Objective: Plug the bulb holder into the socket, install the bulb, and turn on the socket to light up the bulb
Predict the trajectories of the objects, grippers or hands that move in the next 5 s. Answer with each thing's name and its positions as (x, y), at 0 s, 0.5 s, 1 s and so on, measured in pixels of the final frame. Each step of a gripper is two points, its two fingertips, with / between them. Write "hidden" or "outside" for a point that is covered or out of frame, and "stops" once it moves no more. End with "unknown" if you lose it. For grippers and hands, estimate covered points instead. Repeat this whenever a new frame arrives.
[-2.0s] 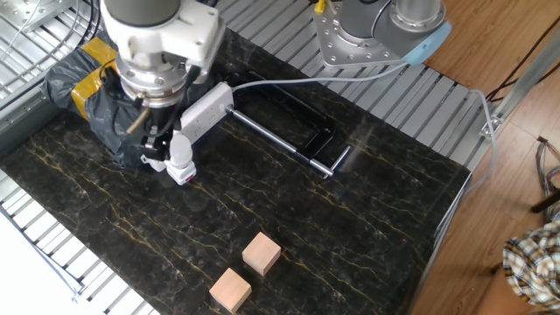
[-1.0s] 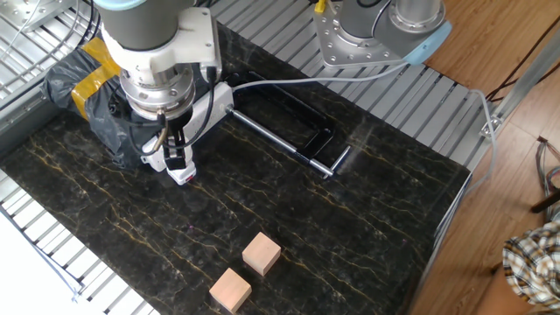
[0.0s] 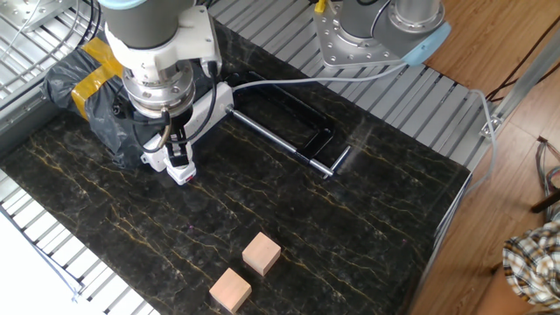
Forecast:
gripper: (177, 135)/(182, 161) (178, 138)/(182, 161) (180, 147)/(181, 155) (180, 152)/(180, 152) (177, 146)/(177, 147) (177, 145)/(176, 146) (176, 147)/(176, 147) (178, 145)/(178, 145) stops

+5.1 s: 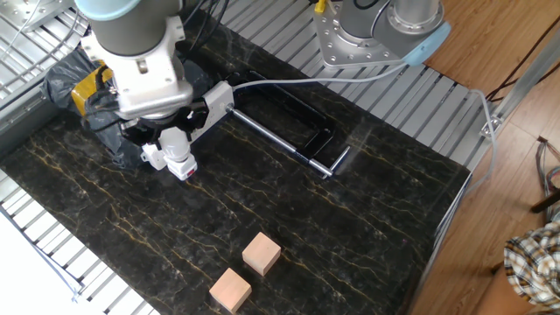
gripper: (178, 142)/(177, 142) (176, 141)/(175, 141) (175, 142)/(174, 142) (175, 146)/(175, 145) (175, 148)/(172, 147) (183, 153)/(163, 147) (186, 155)/(154, 148) (192, 154)/(158, 150) (193, 140)/(159, 151) (192, 127)/(166, 157) (184, 126)/(172, 159)

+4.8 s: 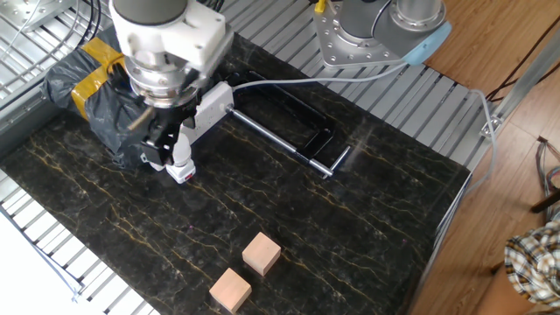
gripper: (190, 127)/(170, 159) (179, 126)/(171, 159) (174, 129)/(172, 158) (177, 135)/(179, 162) (180, 137)/(183, 160) (182, 143)/(183, 158) (180, 145)/(178, 154) (178, 146)/(176, 152) (177, 146)/(175, 150) (177, 150)/(175, 152) (172, 149)/(172, 149)

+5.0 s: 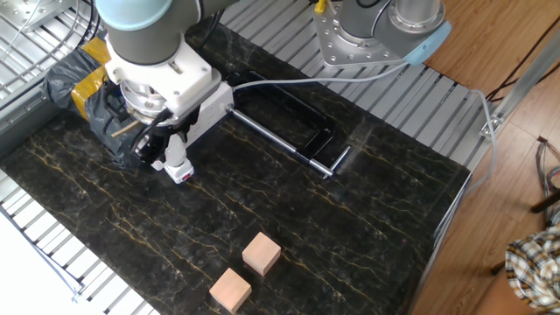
gripper: (172, 148)/(171, 149) (174, 148)/(173, 149) (177, 150)/(176, 151) (180, 150)/(179, 150) (182, 151)/(182, 151) (181, 152)/(180, 152) (181, 153)/(180, 153) (188, 155)/(178, 152) (192, 157)/(161, 149) (191, 154)/(154, 148) (203, 146)/(166, 151)

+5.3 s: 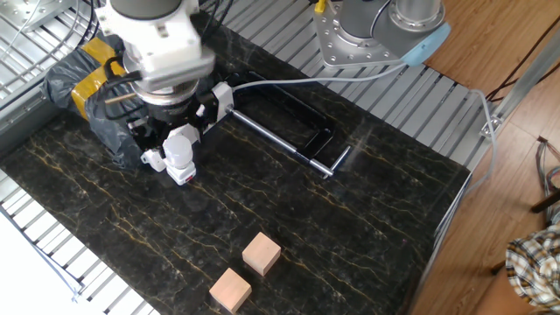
gripper: (199, 139)/(164, 152) (190, 129)/(166, 154) (185, 130)/(168, 159) (186, 138)/(175, 164) (187, 138)/(178, 164) (184, 138)/(176, 163) (181, 142)/(176, 161) (183, 146)/(179, 157) (185, 148)/(180, 158) (186, 148)/(180, 157) (182, 145)/(175, 154)

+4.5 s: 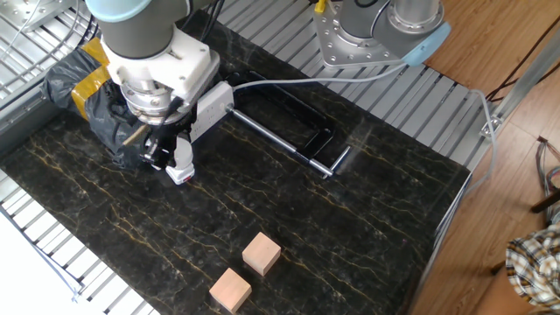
gripper: (185, 148)/(179, 157) (182, 145)/(175, 154) (182, 147)/(175, 154) (178, 147)/(172, 151) (177, 150)/(171, 153) (176, 151)/(169, 153) (177, 153)/(171, 154) (177, 152)/(171, 153) (178, 152)/(172, 152) (192, 150)/(159, 153) (192, 146)/(155, 153)

